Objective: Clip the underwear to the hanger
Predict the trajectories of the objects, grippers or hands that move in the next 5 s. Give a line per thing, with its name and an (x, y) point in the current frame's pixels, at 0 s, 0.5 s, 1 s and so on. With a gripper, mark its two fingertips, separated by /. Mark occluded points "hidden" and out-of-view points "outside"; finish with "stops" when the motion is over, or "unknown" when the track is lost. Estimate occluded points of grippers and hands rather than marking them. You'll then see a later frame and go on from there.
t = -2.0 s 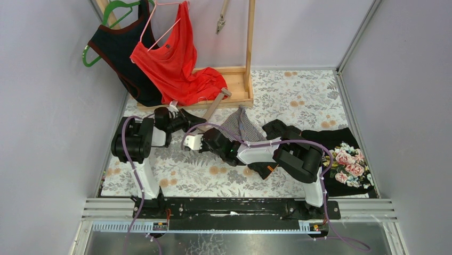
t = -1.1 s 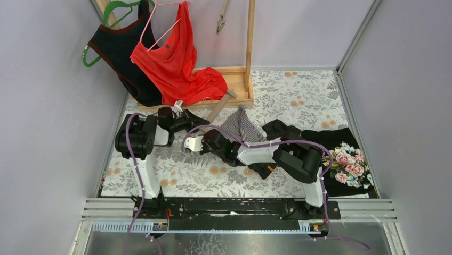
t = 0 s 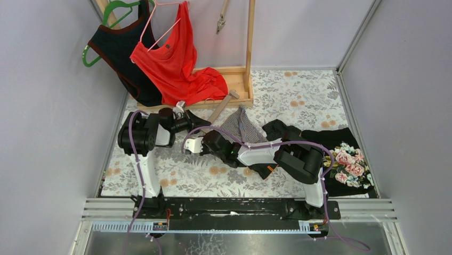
robot's left gripper: (210, 124)/(211, 123) (211, 124)/(211, 123) (212, 132)/(213, 126) (210, 132)/(211, 120) (205, 130)/(208, 118) (197, 127)/(204, 115) (196, 122)/(203, 110) (200, 121)/(208, 109) (201, 123)/(210, 111) (203, 123)/(210, 112) (208, 122)/(212, 113)
robot's right gripper: (206, 137)/(206, 137) (207, 137)/(207, 137) (207, 137)/(207, 137) (207, 136)/(207, 136) (209, 144)/(212, 133) (213, 122)/(224, 111) (223, 111)/(236, 108) (216, 113)/(226, 113) (215, 116)/(221, 118) (214, 113)/(217, 114) (215, 109)/(216, 109)

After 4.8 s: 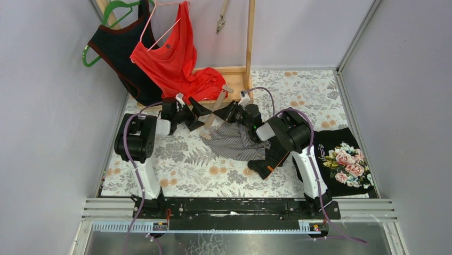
wooden clip hanger: (215, 110) (219, 108) (221, 113) (221, 117) (220, 122) (218, 129) (211, 133) (206, 135) stops
robot's left gripper: (204, 122)/(211, 111) (210, 124)/(213, 116) (212, 119)/(213, 112) (205, 123)/(206, 114) (201, 117)/(203, 107) (199, 116)/(201, 104) (203, 113)/(203, 100) (207, 110)/(207, 98) (208, 108)/(208, 98) stops
robot's right gripper: (214, 112)/(215, 112) (220, 108)/(220, 108) (219, 111)/(219, 112) (221, 116)/(221, 116) (220, 122)/(220, 123) (218, 130)/(219, 130) (212, 134)/(212, 135) (207, 136)/(207, 137) stops

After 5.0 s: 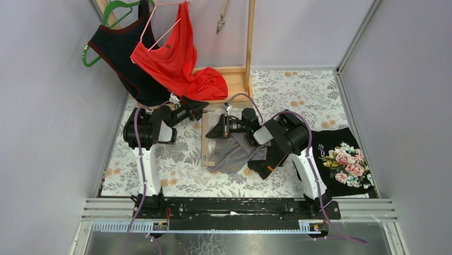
robot's right gripper: (206, 137)/(206, 137) (205, 135)/(205, 136) (205, 134)/(205, 135) (217, 128)/(217, 130) (220, 117)/(225, 116) (224, 123)/(231, 121) (222, 121)/(228, 119) (221, 120)/(226, 118) stops

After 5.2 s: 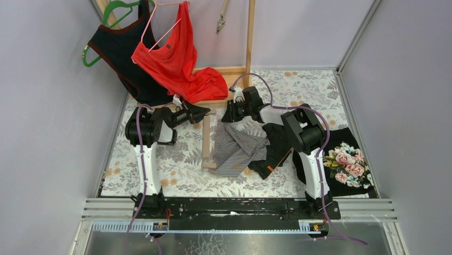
robot's left gripper: (209, 110)/(209, 109) (210, 111)/(210, 110) (210, 109)/(210, 108) (210, 107)/(210, 106) (212, 105)/(211, 105) (212, 104)/(212, 104) stops
robot's right gripper: (221, 121)/(223, 120) (220, 119)/(220, 119) (228, 108)/(228, 108) (225, 107)/(225, 107) (224, 108)/(224, 108) (223, 111)/(223, 111) (222, 109)/(222, 109) stops

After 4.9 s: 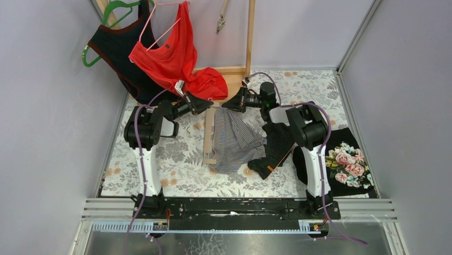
robot's left gripper: (212, 101)/(212, 101) (209, 101)/(209, 101) (206, 106)/(206, 105) (206, 107)/(206, 106) (206, 107)/(206, 106) (206, 107)/(206, 106) (206, 108)/(206, 107) (206, 108)/(206, 107) (207, 105)/(207, 104) (209, 105)/(209, 105) (211, 105)/(211, 105)
robot's right gripper: (222, 106)/(222, 106) (226, 113)/(226, 113) (228, 114)/(229, 115) (226, 114)/(229, 116) (220, 113)/(224, 114) (218, 116)/(221, 117) (218, 119)/(220, 120) (221, 126)/(221, 126) (220, 119)/(220, 119) (220, 113)/(220, 113) (219, 113)/(219, 113)

